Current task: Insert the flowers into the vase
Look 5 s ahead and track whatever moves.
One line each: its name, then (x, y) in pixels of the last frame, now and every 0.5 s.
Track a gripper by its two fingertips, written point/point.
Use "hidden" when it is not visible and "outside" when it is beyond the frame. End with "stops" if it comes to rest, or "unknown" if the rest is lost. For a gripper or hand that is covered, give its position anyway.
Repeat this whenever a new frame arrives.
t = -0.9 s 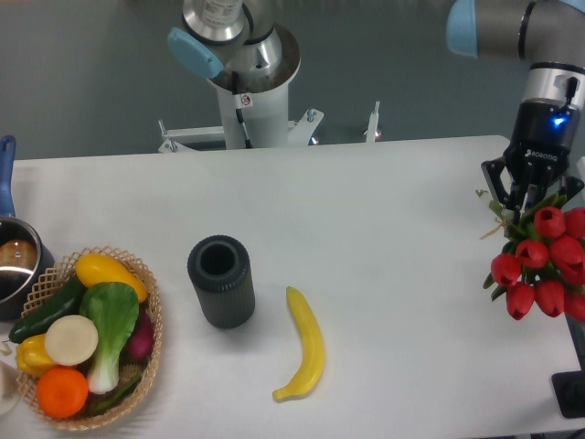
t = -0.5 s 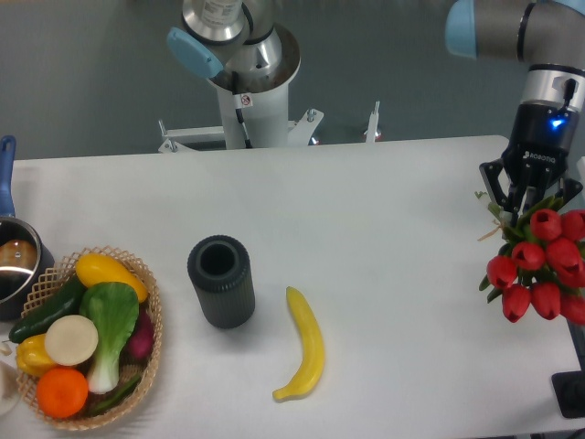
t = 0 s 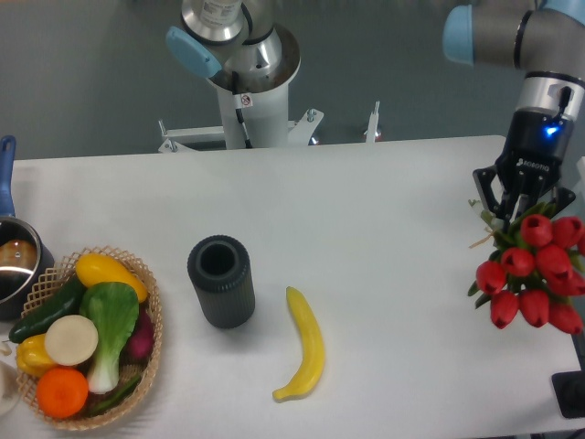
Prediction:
red tulip bouquet: (529, 265) (469, 298) (367, 264) (264, 231) (188, 199) (150, 198) (152, 215) (158, 227) (164, 225) (177, 230) (182, 229)
gripper: (511, 247)/(499, 244) (461, 284)/(449, 279) (377, 286)/(365, 278) (286, 268)/(275, 258) (209, 243)/(200, 232) (180, 243)/(172, 231) (182, 253)/(175, 242) (188, 263)/(180, 252) (191, 261)/(184, 250) (204, 263)/(196, 252) (212, 271)/(199, 253)

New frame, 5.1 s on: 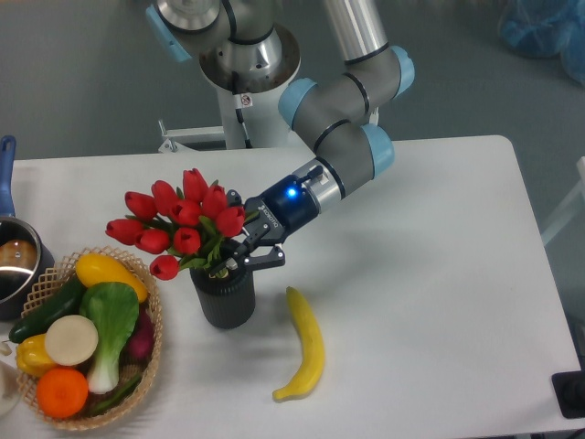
red tulip bouquet: (183, 229) (195, 243) (214, 242) (238, 232) (244, 232) (244, 240) (244, 247) (243, 253) stops
dark gray ribbed vase: (222, 283) (221, 281) (232, 284) (247, 292) (250, 295) (257, 302) (262, 306) stops
gripper: (213, 271)/(200, 253) (221, 275)/(203, 251) (227, 278)/(203, 245) (247, 278)/(212, 235) (257, 271)/(222, 231) (272, 270)/(235, 232) (278, 271)/(241, 234) (297, 283)/(257, 246) (367, 266)/(321, 237) (507, 194)/(446, 184) (565, 150)/(503, 149)

